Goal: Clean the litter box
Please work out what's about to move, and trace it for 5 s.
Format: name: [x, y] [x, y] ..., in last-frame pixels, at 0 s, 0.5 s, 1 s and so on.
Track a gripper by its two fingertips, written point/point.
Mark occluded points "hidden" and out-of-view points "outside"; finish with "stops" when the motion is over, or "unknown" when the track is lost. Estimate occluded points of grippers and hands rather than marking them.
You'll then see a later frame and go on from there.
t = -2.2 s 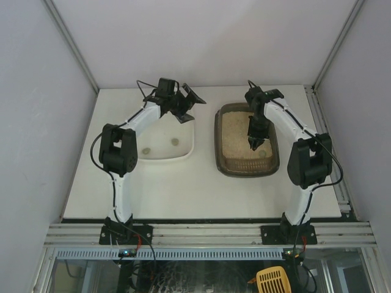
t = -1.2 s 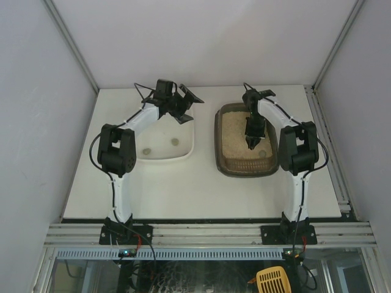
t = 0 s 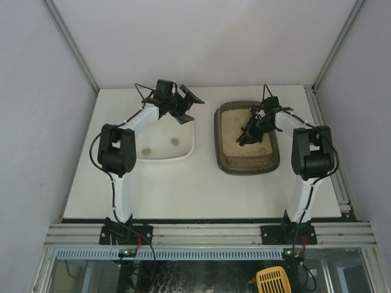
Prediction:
black slotted scoop: [252, 120] [251, 124] [253, 131] [253, 135] [251, 134] [250, 132] [249, 131] [246, 131] [242, 129] [238, 126] [202, 115]
grey-green clump: hidden hidden [247, 134] [247, 133] [246, 130] [244, 128] [242, 128] [240, 126] [238, 125] [237, 123] [194, 119]
robot's left gripper: [194, 118]/[203, 103] [194, 118]/[203, 103] [193, 119]/[203, 105] [185, 124]/[198, 113] [172, 122]/[189, 118] [164, 121]/[182, 121] [163, 125]/[180, 128] [163, 124]/[180, 128] [163, 124]/[179, 128] [154, 122]/[171, 123] [121, 120]/[139, 111]
robot's right gripper: [237, 143]/[238, 144] [236, 149]/[237, 150] [239, 156]/[240, 157] [239, 157]/[239, 158] [235, 155]/[235, 156] [236, 152]/[236, 152] [235, 152]/[234, 153] [235, 152]/[235, 153] [237, 148]/[236, 148] [228, 150]/[228, 151] [192, 142]/[193, 142]

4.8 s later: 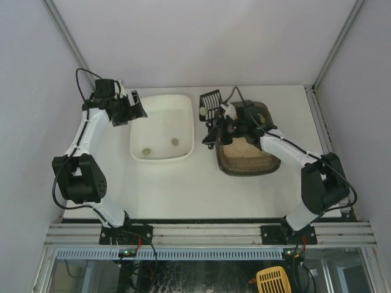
black slotted scoop: [210, 112] [183, 121] [177, 121] [245, 126] [256, 130] [255, 129] [256, 128] [254, 128] [251, 125] [252, 122] [252, 126]
grey-green clump: [203, 111] [176, 138] [158, 157] stops
robot's left gripper: [128, 122]/[146, 115] [113, 124]/[129, 114] [112, 124]/[129, 113] [148, 116]/[165, 109] [168, 114]/[182, 101] [176, 123]/[188, 109] [178, 123]/[189, 109] [180, 124]/[191, 111] stops
robot's right gripper: [203, 143]/[204, 143] [185, 150]/[186, 149] [197, 144]/[199, 143] [245, 149]/[247, 149] [257, 158]/[259, 158] [258, 153]/[260, 153] [259, 153]/[261, 154] [255, 154]/[256, 154] [243, 151]/[244, 151] [238, 146]/[239, 146] [237, 153]/[238, 154]

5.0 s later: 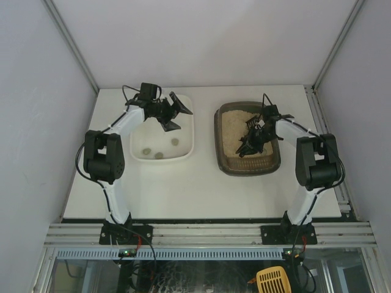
black slotted scoop: [252, 127] [253, 130] [249, 133] [245, 135] [249, 134] [253, 130] [252, 130] [253, 128] [213, 111] [171, 117] [246, 95]
grey-green clump: hidden hidden hidden [238, 131] [244, 128] [250, 125] [253, 129] [255, 129] [215, 112] [163, 140] [154, 141]
robot's left gripper: [181, 127]/[192, 114] [181, 128]/[192, 115] [173, 128]/[186, 118] [145, 132]/[164, 130] [137, 135]/[157, 138] [140, 137]/[159, 140] [125, 137]/[145, 136] [127, 138]/[146, 137] [124, 139]/[144, 137] [108, 146]/[126, 139] [118, 117]/[139, 112]
robot's right gripper: [237, 154]/[238, 155] [238, 155]/[238, 156] [237, 165]/[238, 165] [231, 158]/[231, 159] [236, 151]/[236, 152] [237, 150]/[237, 151] [236, 151]/[236, 152] [238, 148]/[238, 149] [205, 141]/[205, 141] [178, 144]/[180, 144] [218, 133]/[220, 133]

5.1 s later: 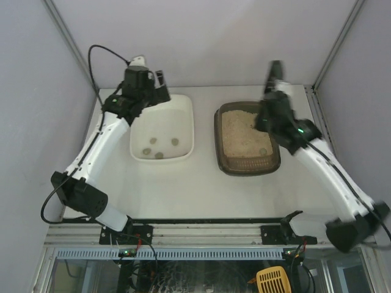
brown litter box: [247, 139] [247, 139] [246, 139] [243, 142] [238, 161] [234, 167] [230, 168] [232, 170] [236, 173] stops
black slotted scoop: [272, 87] [318, 126] [320, 133] [318, 136] [323, 138] [330, 144] [337, 152] [342, 157] [342, 158] [333, 149] [293, 143]
grey-green clump: [263, 152] [263, 152] [261, 154] [256, 160] [228, 178] [215, 176] [208, 168] [208, 163] [213, 162] stops
robot's left gripper: [145, 99]/[166, 93] [207, 125]/[225, 122] [217, 126]/[222, 126] [223, 123]/[225, 125] [244, 132]/[243, 135] [257, 149]/[255, 151] [259, 155]/[256, 156] [262, 163]/[259, 164] [268, 179]/[266, 180] [275, 167]/[257, 176] [238, 99]/[234, 121]
robot's right gripper: [255, 121]/[257, 121] [292, 157]/[293, 157] [290, 163]/[291, 164] [291, 163]/[292, 164] [294, 165]/[296, 166] [300, 170]/[302, 171] [306, 176]/[307, 177] [305, 178]/[307, 179] [306, 180]/[307, 181] [303, 176]/[304, 177] [266, 159]/[267, 160]

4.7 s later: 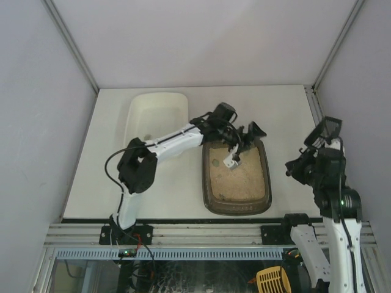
black slotted scoop: [319, 138] [267, 148] [238, 162] [230, 165] [218, 163] [227, 163] [234, 163] [236, 162] [241, 159] [239, 162] [243, 159]
grey-green clump: [216, 162] [216, 162] [216, 162] [216, 162] [211, 162] [220, 160] [226, 157] [228, 157] [233, 160] [231, 163] [235, 161]
robot's left gripper: [265, 136]/[251, 148] [202, 75]/[216, 95] [173, 106]/[191, 106] [178, 118]/[194, 111] [178, 118]/[193, 111] [177, 119]/[193, 112] [175, 121]/[191, 116] [164, 123]/[181, 118] [159, 123]/[177, 119] [158, 122]/[177, 119] [154, 121]/[173, 119]
robot's right gripper: [289, 165]/[290, 166] [250, 173]/[252, 174] [239, 192]/[241, 193] [234, 193]/[236, 193] [220, 191]/[221, 192] [226, 188]/[227, 189] [229, 194]/[230, 194] [228, 193]/[229, 193] [231, 190]/[231, 190] stops

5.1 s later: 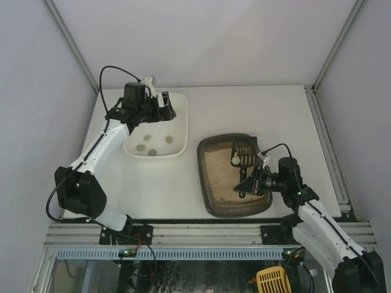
black slotted scoop: [244, 158] [244, 157] [240, 160] [241, 158] [225, 138] [175, 108] [164, 123] [188, 110] [226, 150] [230, 165] [229, 172]
grey-green clump: [236, 160] [236, 159] [233, 162] [234, 160] [218, 141] [173, 110] hidden [152, 145] [152, 145] [152, 145] hidden
robot's left gripper: [156, 116]/[174, 114] [148, 116]/[158, 107] [127, 116]/[146, 113] [101, 105]/[125, 104] [98, 106]/[122, 104] [97, 111]/[120, 108] [91, 115]/[113, 110] [111, 96]/[131, 96] [203, 100]/[215, 104] [216, 116]/[226, 114] [219, 132]/[229, 130]
robot's right gripper: [233, 190]/[234, 190] [235, 188]/[235, 188] [232, 191]/[233, 191] [233, 187]/[234, 187] [221, 167]/[222, 167] [175, 142]/[176, 141] [186, 145]/[187, 144] [193, 139]/[195, 138] [223, 184]/[224, 185] [219, 187]/[220, 188] [214, 187]/[215, 189]

